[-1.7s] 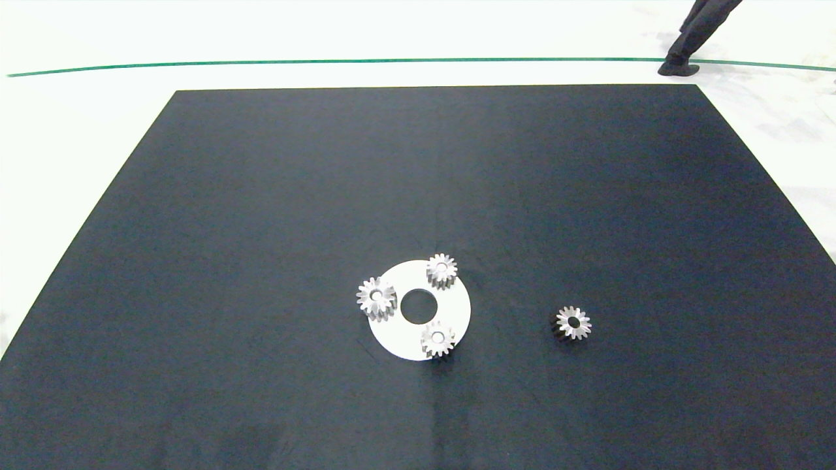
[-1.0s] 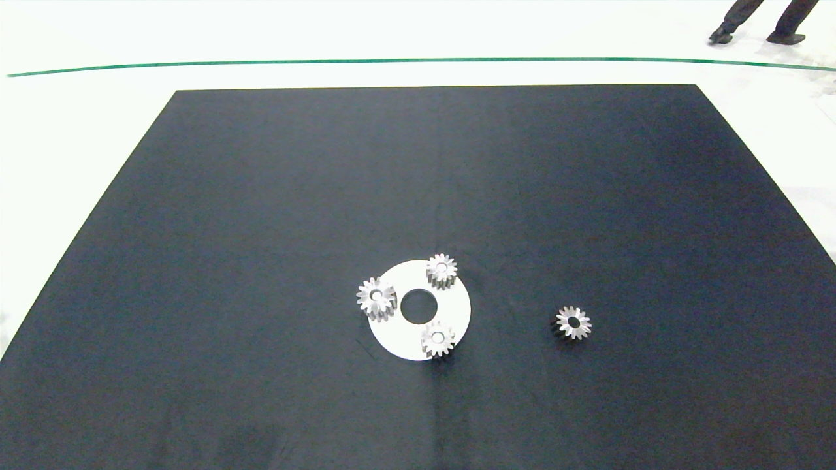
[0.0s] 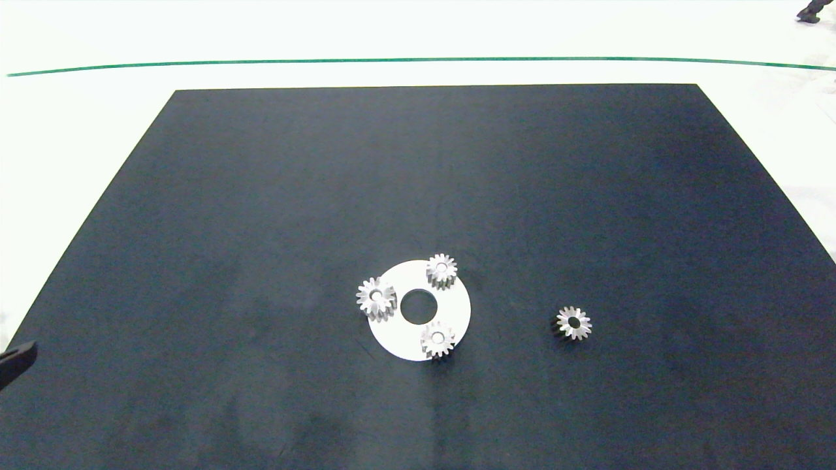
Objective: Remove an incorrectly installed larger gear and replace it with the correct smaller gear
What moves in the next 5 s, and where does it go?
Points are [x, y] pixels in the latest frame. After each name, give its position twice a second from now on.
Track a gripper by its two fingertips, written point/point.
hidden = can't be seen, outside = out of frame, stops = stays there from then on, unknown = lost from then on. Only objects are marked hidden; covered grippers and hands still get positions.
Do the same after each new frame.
robot's left gripper: outside/[27, 357] [204, 233]/[281, 282] [315, 258]/[381, 305] [350, 262]/[419, 299] [357, 274]/[424, 309] [362, 282]/[427, 317] [357, 287]/[414, 315] [358, 296]/[404, 320] [364, 296]/[402, 315] [373, 297]/[400, 310] [376, 301]/[393, 309]

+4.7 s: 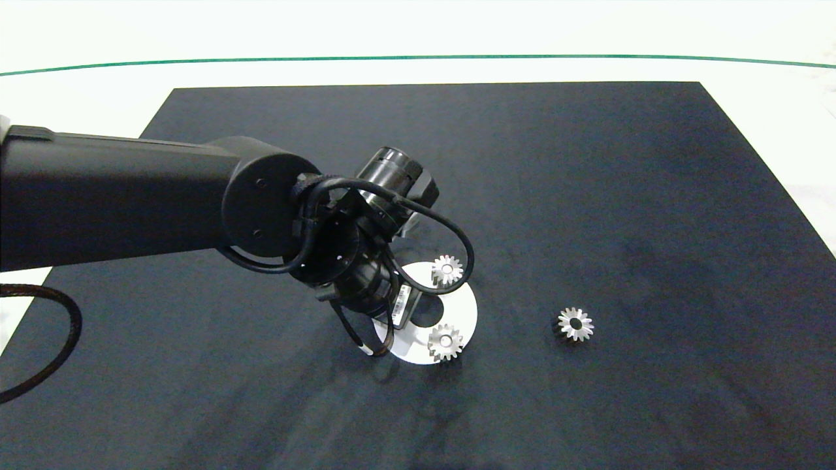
robot's left gripper: [375, 300]/[397, 311] [376, 301]/[392, 309] [375, 294]/[391, 302] [374, 294]/[391, 302] [374, 296]/[391, 303] [383, 298]/[401, 306] [383, 309]/[400, 317] [382, 314]/[399, 322] [383, 319]/[399, 327] [387, 326]/[399, 333] [392, 328]/[396, 330]

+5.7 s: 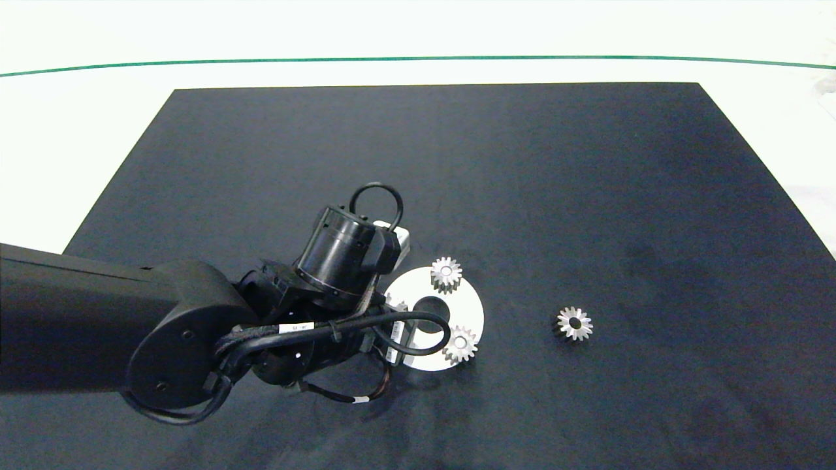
robot's left gripper: [394, 315]/[394, 315] [389, 296]/[389, 296] [350, 276]/[350, 276] [290, 256]/[366, 283] [317, 270]/[391, 302] [335, 275]/[406, 303] [334, 279]/[403, 307] [341, 283]/[409, 310] [345, 288]/[413, 316] [351, 286]/[418, 314] [355, 292]/[420, 320]

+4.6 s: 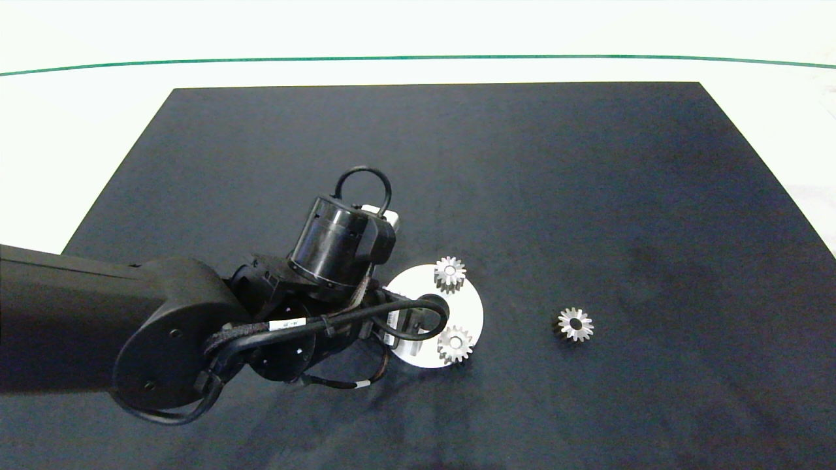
larger silver gear: [391, 309] [391, 309] [391, 309] [391, 309] [389, 307] [387, 300] [382, 288] [345, 293] [307, 311] [285, 330] [283, 333]
robot's left gripper: [354, 285]/[420, 312] [355, 294]/[419, 322] [360, 299]/[413, 323] [364, 302]/[408, 321] [370, 304]/[403, 319] [372, 304]/[401, 318] [372, 291]/[401, 303] [342, 286]/[374, 300] [282, 314]/[314, 326] [242, 325]/[314, 350] [213, 274]/[292, 303]

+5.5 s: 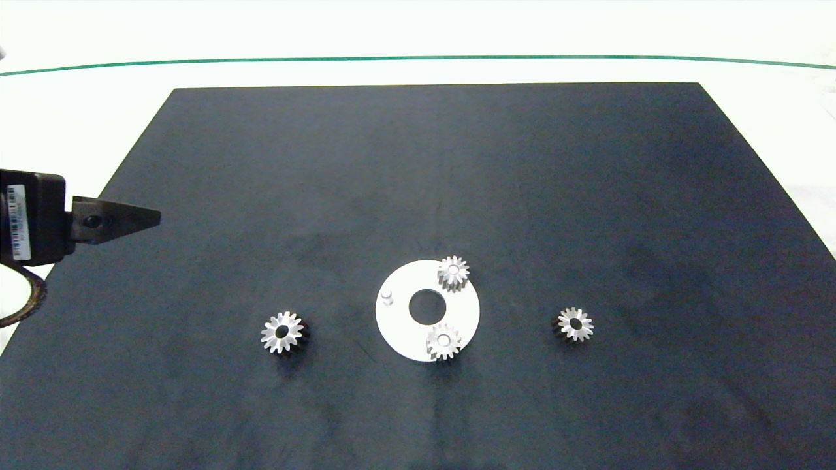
robot's left gripper: [44, 201]/[163, 217] outside/[13, 172] outside/[1, 155] outside/[17, 171] outside/[5, 168] outside outside outside outside outside outside
robot's right gripper: outside [810, 340]/outside [675, 322]/[730, 250] [620, 354]/[664, 281] [593, 353]/[637, 284] [575, 349]/[618, 285] [569, 345]/[614, 288] [562, 340]/[606, 288] [563, 342]/[599, 299] [561, 338]/[590, 303] [564, 336]/[587, 309]

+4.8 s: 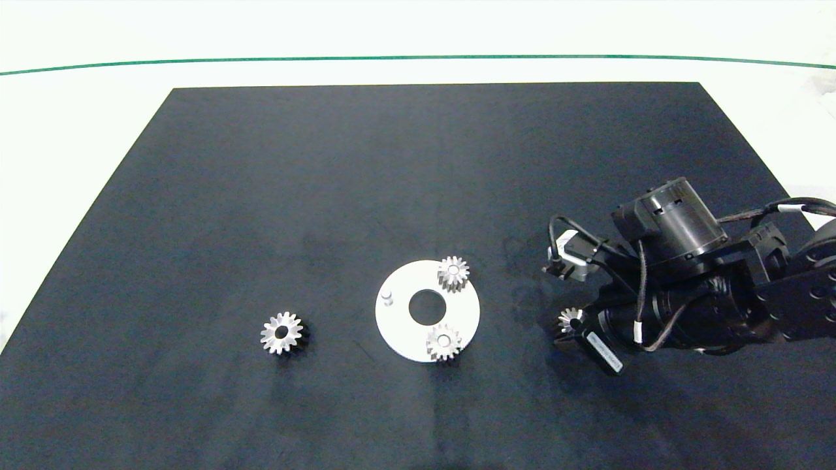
smaller silver gear: [573, 324] [573, 324] [572, 321] [548, 297] [499, 255] [436, 266] [423, 277] [411, 289] [400, 298] [394, 287] [392, 287]
robot's right gripper: [563, 337]/[588, 307] [566, 334]/[585, 312] [569, 331]/[583, 315] [546, 305]/[561, 285] [493, 263]/[509, 242] [428, 274]/[443, 252] [407, 294]/[422, 273] [401, 314]/[416, 293] [402, 309]/[418, 289] [385, 290]/[402, 271] [384, 296]/[400, 277]

